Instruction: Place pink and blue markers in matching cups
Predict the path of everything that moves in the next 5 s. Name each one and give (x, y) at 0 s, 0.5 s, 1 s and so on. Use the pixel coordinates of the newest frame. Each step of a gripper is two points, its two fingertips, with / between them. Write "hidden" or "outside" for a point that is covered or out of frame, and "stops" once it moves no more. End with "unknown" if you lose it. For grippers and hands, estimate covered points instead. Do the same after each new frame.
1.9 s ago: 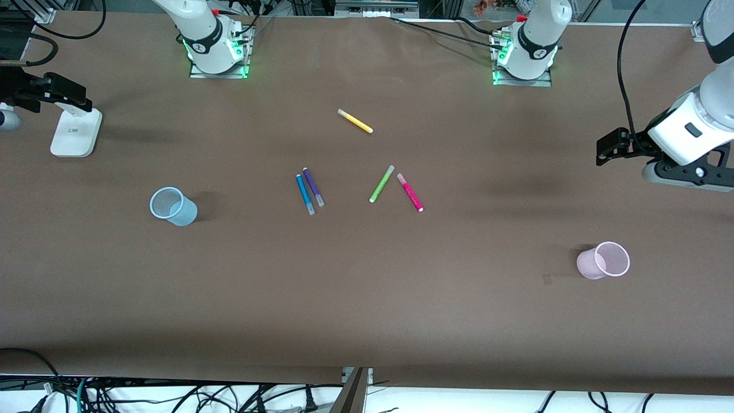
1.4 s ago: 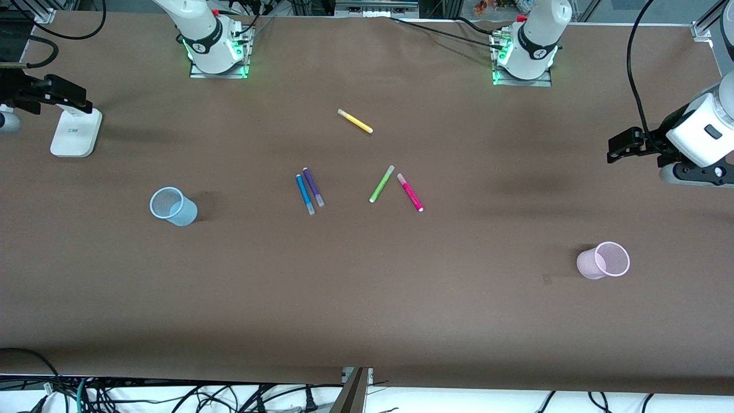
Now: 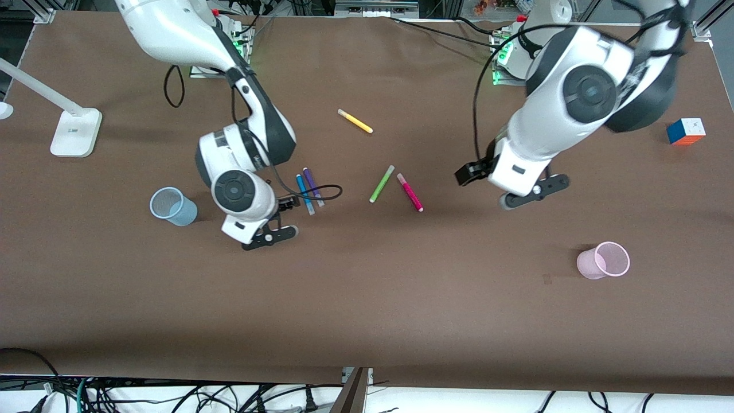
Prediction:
blue marker: (305, 194) hidden hidden hidden hidden hidden hidden (167, 198) (168, 200) (169, 204) (173, 208)
pink marker: (409, 192) (409, 192) (409, 192) (409, 192) (409, 192) (409, 192) (409, 192) (411, 192) (424, 195) (465, 198) (530, 196)
robot's left gripper: (464, 180)/(500, 167) (417, 198)/(445, 181) (411, 199)/(436, 181) (398, 196)/(419, 177) (403, 199)/(423, 180) (400, 198)/(420, 179) (396, 195)/(414, 179) (402, 192)/(407, 189) (412, 197)/(416, 193) (457, 192)/(463, 189) (531, 192)/(538, 192)
robot's right gripper: (254, 216)/(286, 207) (280, 217)/(310, 210) (284, 210)/(313, 203) (293, 207)/(308, 204) (294, 212)/(300, 210) (231, 215)/(236, 211) (189, 201)/(191, 195) (170, 196)/(169, 190) (178, 199)/(177, 193) (173, 203)/(171, 191) (151, 220)/(151, 185)

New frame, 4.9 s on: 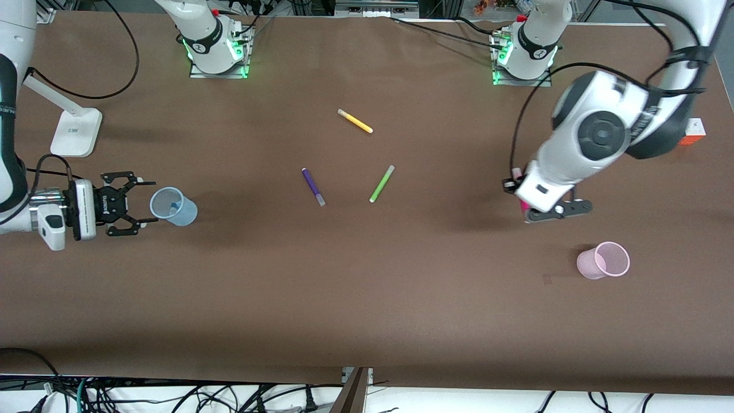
pink marker: (521, 190) (563, 214) (606, 239) (618, 255) (611, 262) (604, 260) stops
robot's left gripper: (516, 191)/(523, 189) (576, 197)/(583, 199) (615, 229)/(621, 234) (621, 255)/(627, 261) (608, 260)/(613, 266) (600, 257)/(604, 263) (604, 256)/(609, 262) (601, 247)/(617, 270) (624, 230)/(651, 260) (614, 183)/(649, 200) (571, 163)/(615, 170)
robot's right gripper: (158, 217)/(156, 185) (138, 213)/(151, 184) (145, 192)/(180, 180) (108, 153)/(149, 151) (28, 107)/(75, 111) (36, 107)/(83, 111) (41, 112)/(89, 114) stops

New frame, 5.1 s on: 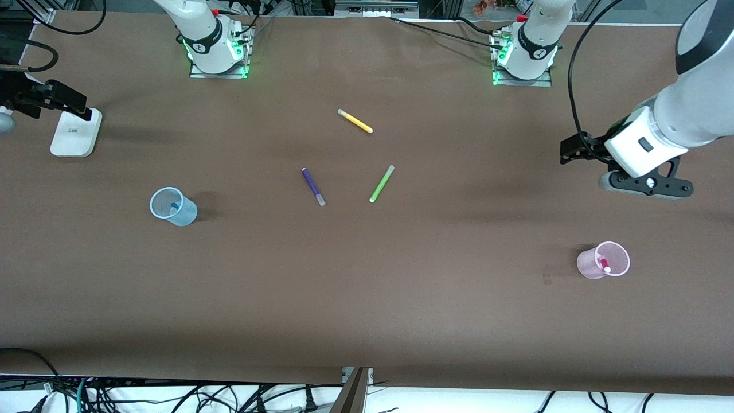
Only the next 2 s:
robot's left gripper: (563, 159)/(607, 165) (553, 159)/(598, 165) (578, 147)/(624, 155) (571, 143)/(617, 151) (588, 159)/(635, 169)

